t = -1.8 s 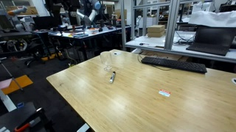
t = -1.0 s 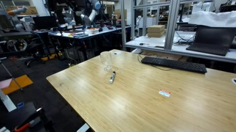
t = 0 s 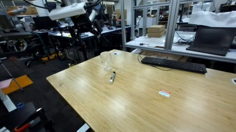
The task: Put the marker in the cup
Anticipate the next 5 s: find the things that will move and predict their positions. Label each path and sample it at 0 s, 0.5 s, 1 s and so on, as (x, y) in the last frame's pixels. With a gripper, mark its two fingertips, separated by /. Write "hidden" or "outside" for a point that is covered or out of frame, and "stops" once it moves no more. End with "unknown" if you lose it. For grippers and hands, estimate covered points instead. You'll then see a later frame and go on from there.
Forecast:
gripper: (99, 42)/(83, 44) (99, 41)/(83, 44) (100, 49)/(84, 50) (114, 52)/(99, 54) (118, 64)/(104, 65) (118, 66)/(105, 67) (117, 67)/(104, 68) (119, 70)/(106, 72) (118, 70)/(106, 72) (117, 71)/(105, 72) (120, 76)/(108, 76)

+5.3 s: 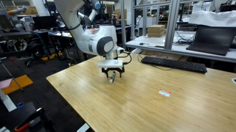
black and white marker: (112, 77) (112, 77) (112, 77) (112, 77) (113, 77) (112, 74) (110, 65) (109, 55) (108, 52) (108, 51) (110, 29)
gripper: (120, 76)/(108, 76) (120, 76)/(108, 76) (119, 76)/(107, 75) (119, 76)/(111, 75) (116, 75)/(114, 75) (114, 73)/(111, 73) (114, 64)/(111, 64) (111, 50)/(109, 50) (110, 47)/(107, 47) (110, 47)/(107, 48) (111, 23)/(109, 24)

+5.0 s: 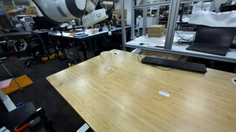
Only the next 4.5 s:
black and white marker: (110, 29) (110, 33) (110, 37) (109, 46) (107, 49) (105, 57) stops
gripper: (111, 23)/(109, 24) (106, 18)/(104, 18) (112, 30)/(110, 31) (112, 43)/(110, 43) (110, 46)/(108, 46) (110, 46)/(105, 46) (111, 46)/(102, 46) (112, 44)/(102, 45) (106, 32)/(96, 33) (111, 37)/(99, 38)

